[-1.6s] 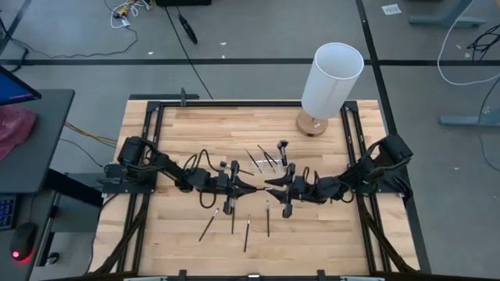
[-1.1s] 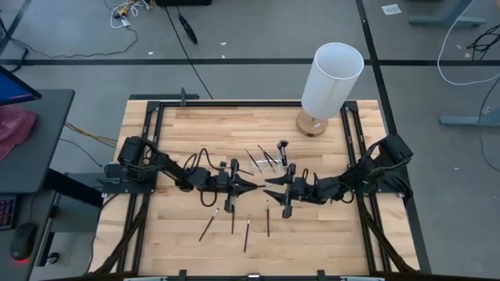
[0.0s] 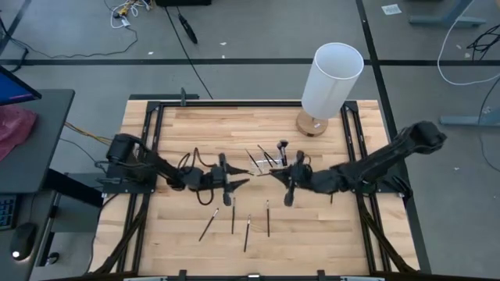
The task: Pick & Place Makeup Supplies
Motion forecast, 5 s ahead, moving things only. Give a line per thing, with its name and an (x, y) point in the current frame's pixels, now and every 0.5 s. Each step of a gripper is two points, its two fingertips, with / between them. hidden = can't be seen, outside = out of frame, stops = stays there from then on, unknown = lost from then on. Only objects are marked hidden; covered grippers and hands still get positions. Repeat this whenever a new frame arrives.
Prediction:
black makeup brush: (271, 173) (265, 163) (260, 156) (258, 158) (255, 160) stops
robot's left gripper: (249, 172)/(250, 180) (231, 164)/(235, 170) stops
robot's right gripper: (270, 172)/(270, 171) (261, 152)/(261, 151) (256, 157)/(256, 156) (254, 160)/(255, 159) (250, 161)/(251, 158) (249, 156)/(251, 149) (264, 169)/(266, 162) (300, 190)/(303, 185) (333, 196)/(339, 192) (331, 188)/(342, 185) (327, 187)/(334, 184)

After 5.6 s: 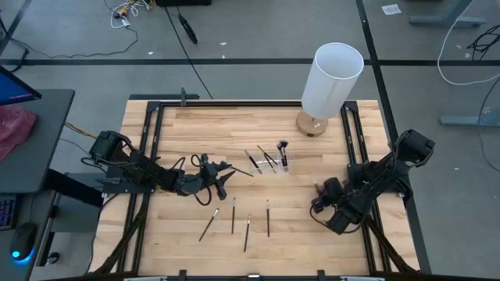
thin black makeup brush: (322, 196) (313, 191) (312, 192) (312, 192) (313, 192) (313, 191) (312, 191) (311, 190) (312, 191) (310, 197) (303, 207)
robot's left gripper: (233, 165)/(236, 171) (233, 165)/(236, 171) (233, 165)/(236, 171) (233, 165)/(236, 171) (233, 165)/(236, 171) (233, 166)/(236, 172) (233, 166)/(236, 172) (233, 166)/(236, 172) (234, 167)/(237, 173) (250, 179)/(252, 186) (268, 195)/(267, 203)
robot's right gripper: (315, 191)/(320, 188) (307, 189)/(310, 186) (304, 189)/(307, 186) (306, 191)/(309, 187) (310, 193)/(313, 188) (310, 190)/(311, 188) (307, 190)/(309, 186) (305, 186)/(306, 185) (306, 188)/(307, 188) (303, 194)/(303, 193) (296, 212)/(296, 212)

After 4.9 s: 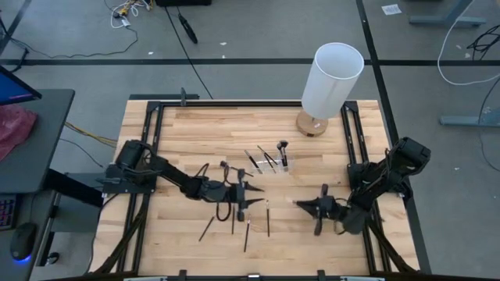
thin black makeup brush: (304, 205) (297, 212) (292, 216) (292, 214) (292, 214) (288, 215) (279, 205) (274, 172) (272, 159) stops
robot's left gripper: (265, 191)/(265, 198) (280, 201)/(278, 216) (282, 210)/(279, 225) (282, 212)/(279, 222) (280, 218)/(280, 220) (280, 219)/(280, 219) (281, 210)/(281, 211) (280, 170)/(281, 170) (280, 152)/(280, 152) stops
robot's right gripper: (297, 204)/(297, 204) (294, 220)/(293, 220) (288, 219)/(288, 218) (286, 217)/(286, 216) (286, 217)/(286, 216) (283, 217)/(283, 214) (300, 193)/(300, 187) (305, 184)/(307, 179) stops

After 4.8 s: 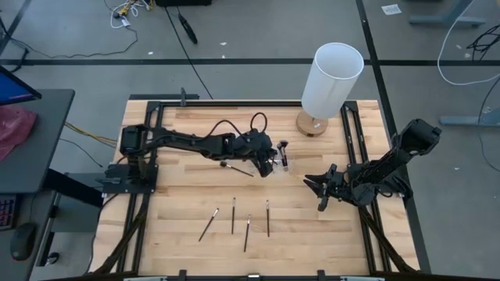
robot's left gripper: (276, 152)/(277, 153) (276, 152)/(277, 153) (274, 149)/(275, 151) (270, 144)/(273, 149) (265, 146)/(267, 151) (231, 167)/(234, 173) (202, 184)/(208, 189) (200, 203)/(210, 213) (203, 211)/(212, 221) (208, 212)/(213, 219) (208, 213)/(209, 213)

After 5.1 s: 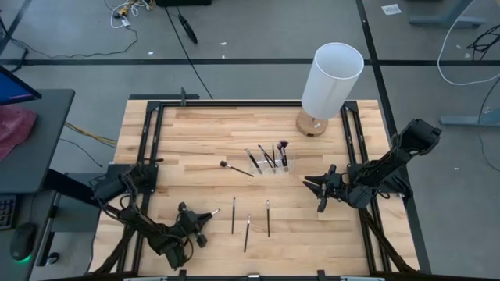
black makeup brush with silver ferrule: (205, 219) (207, 218) (220, 216) (238, 209) (250, 206) (255, 204) (255, 203) (261, 196) (291, 165) (292, 156) (290, 156)
robot's left gripper: (208, 213)/(209, 213) (214, 212)/(215, 213) (226, 211)/(226, 212) (248, 206)/(248, 207) (262, 202)/(263, 203) (262, 203)/(263, 204) (262, 203)/(263, 204) (258, 198)/(260, 206) (240, 193)/(244, 204) stops
robot's right gripper: (303, 182)/(304, 178) (303, 185)/(304, 181) (302, 189)/(303, 185) (287, 200)/(287, 193) (278, 204)/(277, 194) (264, 208)/(264, 198) (265, 207)/(265, 202) (270, 198)/(270, 197) (294, 161)/(294, 161) (293, 156)/(293, 155) (290, 156)/(290, 156)

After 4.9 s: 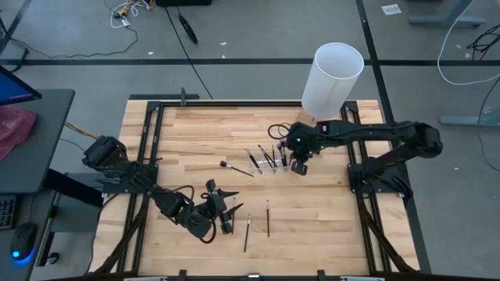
thin black makeup brush: (268, 219) (268, 219) (268, 219) (268, 219) (268, 219) (268, 219) (268, 219) (269, 218) (270, 218) (271, 207) (287, 201)
robot's right gripper: (291, 157)/(291, 157) (286, 153)/(287, 151) (282, 152)/(283, 146) (285, 151)/(287, 144) (279, 197)/(278, 191) (273, 203)/(275, 193) (263, 206)/(268, 198) (267, 208)/(271, 201) (268, 206)/(269, 201) (267, 199)/(268, 195) (280, 201)/(286, 190)

